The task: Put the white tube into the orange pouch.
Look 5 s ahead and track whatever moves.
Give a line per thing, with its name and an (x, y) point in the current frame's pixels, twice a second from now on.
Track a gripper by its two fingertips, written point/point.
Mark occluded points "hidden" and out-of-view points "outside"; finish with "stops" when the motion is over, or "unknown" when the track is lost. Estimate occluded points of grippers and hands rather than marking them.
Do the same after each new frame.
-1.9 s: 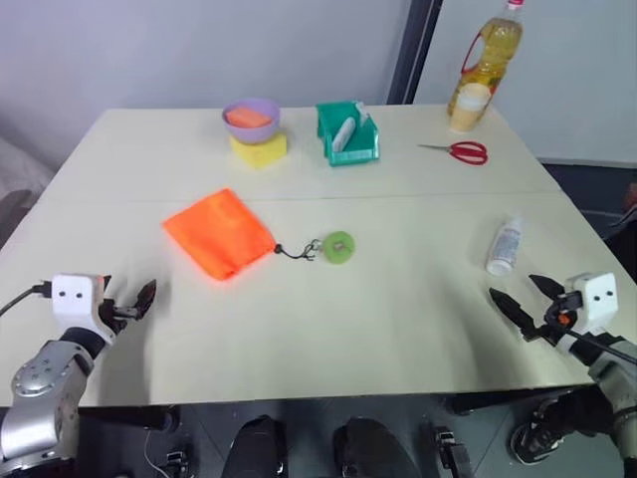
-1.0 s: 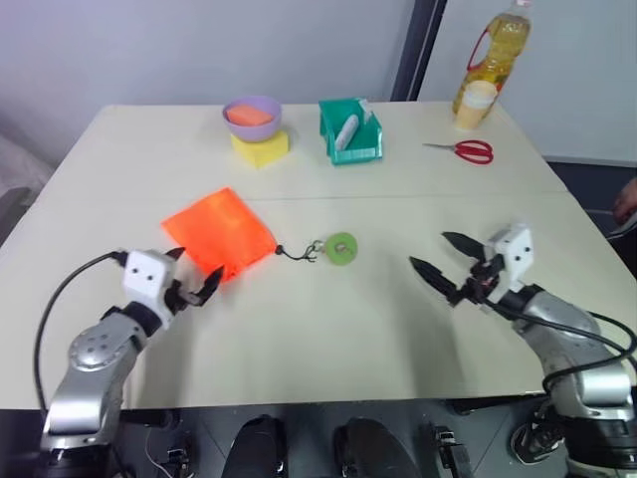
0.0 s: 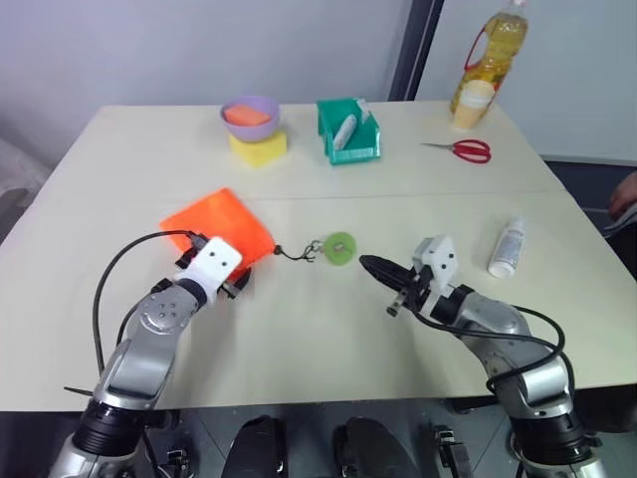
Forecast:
orange drawstring pouch: (218, 232) (217, 229) (218, 227) (218, 227) (219, 227) (220, 228) (221, 231) (211, 232) (214, 238) (229, 256) (226, 268)
white tube: (508, 249) (508, 249) (508, 249) (508, 249) (503, 244) (452, 248) (327, 266) (269, 279) (260, 267) (257, 270) hidden
left gripper: (219, 242)/(251, 265) (223, 240)/(236, 249) (227, 237)/(232, 241) (228, 236)/(234, 240) (232, 238)/(238, 242) (238, 240)/(243, 244) (244, 242)/(248, 246) (221, 244)/(223, 249) (227, 256)/(229, 260) (261, 265)/(263, 269) (260, 277)/(262, 281)
right gripper: (358, 260)/(361, 256) (357, 262)/(360, 258) (388, 252)/(413, 242) (465, 237)/(505, 227) (484, 248)/(512, 243) (448, 261)/(469, 253) (339, 285)/(353, 266) (284, 297)/(297, 276) (274, 287)/(287, 266) (265, 286)/(277, 263) (246, 289)/(256, 271)

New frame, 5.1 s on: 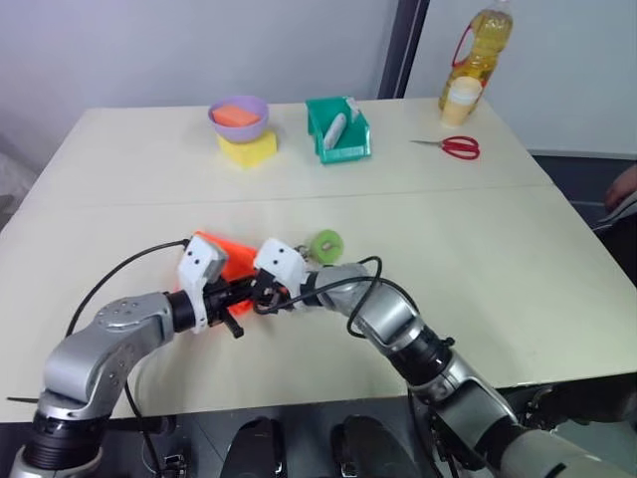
orange drawstring pouch: (225, 271) (222, 274) (201, 276) (206, 277) (214, 279) (223, 281) (225, 283) stops
white tube: hidden (221, 283) (202, 290) hidden hidden hidden hidden hidden hidden hidden hidden
round green pull tag: (326, 247) (324, 249) (303, 259) (303, 256) (327, 242) (351, 229) (348, 227) (339, 227) (333, 227) stops
left gripper: (260, 279)/(262, 284) (227, 284)/(229, 288) (194, 285)/(200, 291) (202, 288)/(225, 303) (228, 267)/(248, 288) (255, 246)/(272, 273) (270, 251)/(283, 278) (280, 264)/(289, 287) (288, 274)/(293, 291) (295, 277)/(296, 285) (291, 265)/(297, 292)
right gripper: (242, 290)/(252, 273) (264, 300)/(282, 265) (294, 288)/(313, 252) (295, 283)/(311, 258) (323, 264)/(336, 246) (352, 245)/(361, 234) (351, 243)/(360, 233) (343, 243)/(351, 234) (337, 244)/(346, 234) stops

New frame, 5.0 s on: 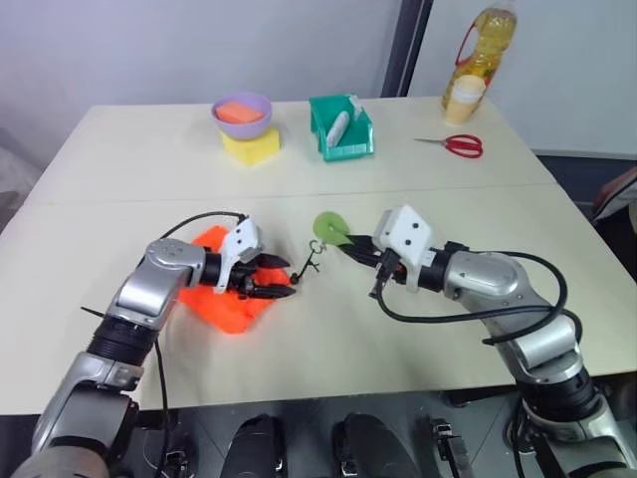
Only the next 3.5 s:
orange drawstring pouch: (229, 282) (230, 282) (230, 282) (230, 282) (231, 282) (227, 281) (220, 279) (212, 277)
round green pull tag: (331, 228) (331, 229) (330, 229) (330, 230) (329, 231) (340, 227) (358, 221) (377, 215)
left gripper: (291, 265)/(297, 292) (295, 264)/(300, 292) (297, 282)/(297, 286) (296, 279)/(298, 289) (296, 275)/(299, 293) (285, 282)/(288, 298) (267, 293)/(268, 305) (249, 304)/(249, 311)
right gripper: (335, 245)/(344, 235) (335, 245)/(344, 235) (335, 246)/(343, 236) (335, 247)/(342, 236) (334, 248)/(342, 237) (345, 243)/(352, 232) (363, 234)/(370, 224) (381, 225)/(389, 216)

